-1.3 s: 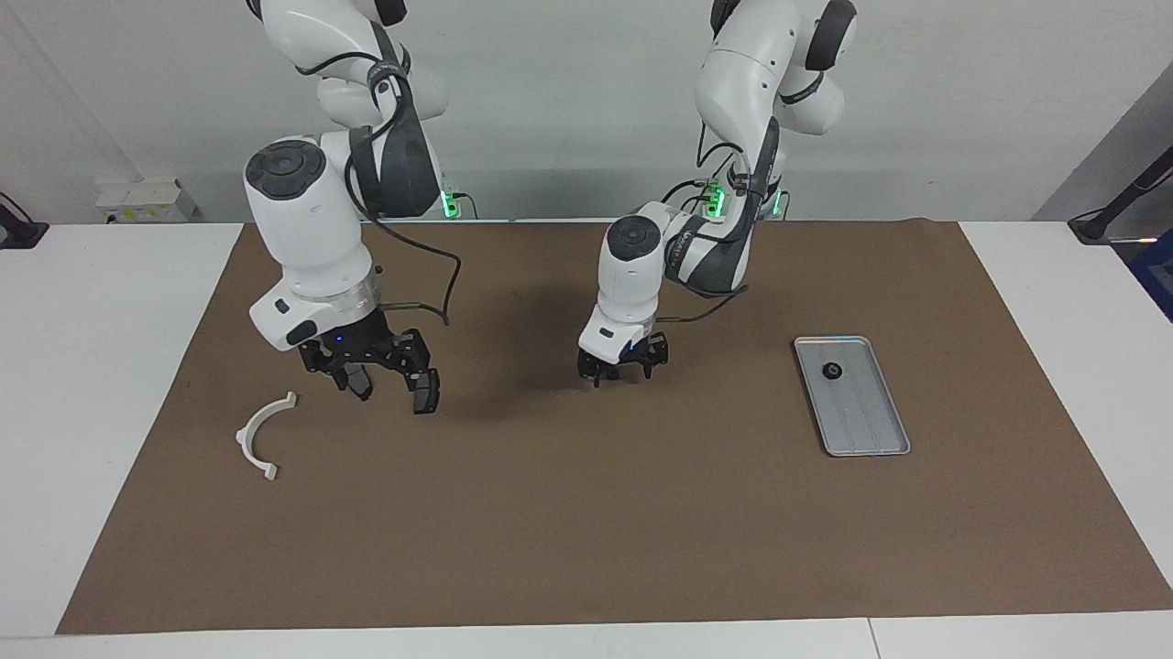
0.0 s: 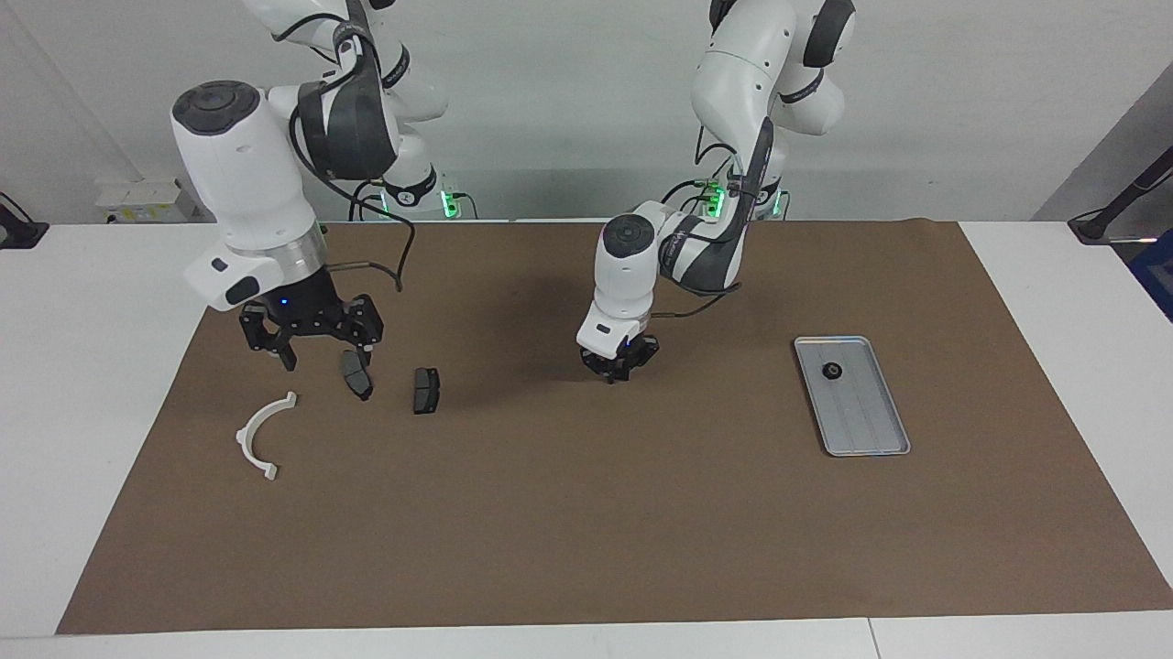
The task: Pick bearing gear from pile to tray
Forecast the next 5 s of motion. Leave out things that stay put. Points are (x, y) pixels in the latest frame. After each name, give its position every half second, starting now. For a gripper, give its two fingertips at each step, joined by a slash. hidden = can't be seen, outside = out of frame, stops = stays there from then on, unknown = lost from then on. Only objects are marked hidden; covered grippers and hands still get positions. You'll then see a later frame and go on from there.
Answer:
small black bearing gear: (614, 379) (631, 382) (709, 384) (858, 377) (851, 389) (850, 393) (846, 399) (842, 403) stops
robot's left gripper: (609, 383)/(625, 380) (639, 389)/(651, 386) (762, 384)/(775, 382) (857, 378)/(871, 377) (848, 391)/(861, 390) (848, 396)/(860, 395) (839, 404)/(852, 403) stops
robot's right gripper: (296, 365)/(365, 361) (273, 285)/(343, 282) (274, 246)/(343, 242) (274, 246)/(343, 243) stops

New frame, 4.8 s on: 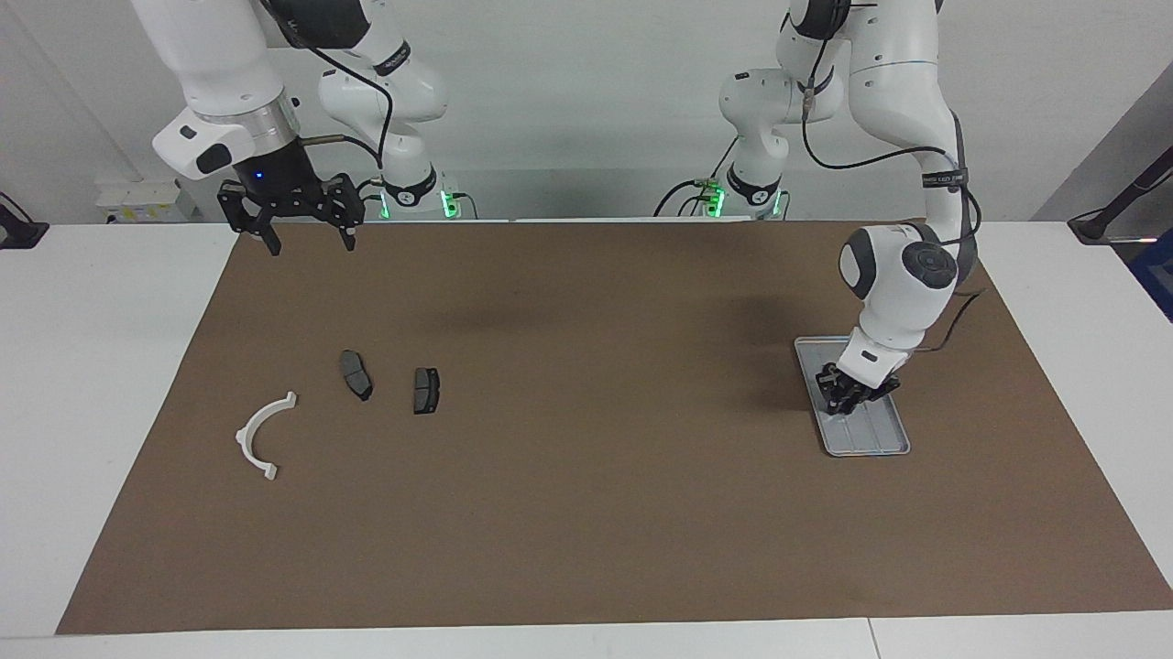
robot's left gripper: (837, 412)/(849, 411) (836, 412)/(849, 412) (822, 409)/(867, 407) (827, 395)/(877, 392) (845, 369)/(897, 367) (871, 329)/(928, 326) (867, 257)/(925, 255) (877, 233)/(939, 231) (881, 245)/(943, 244) stops

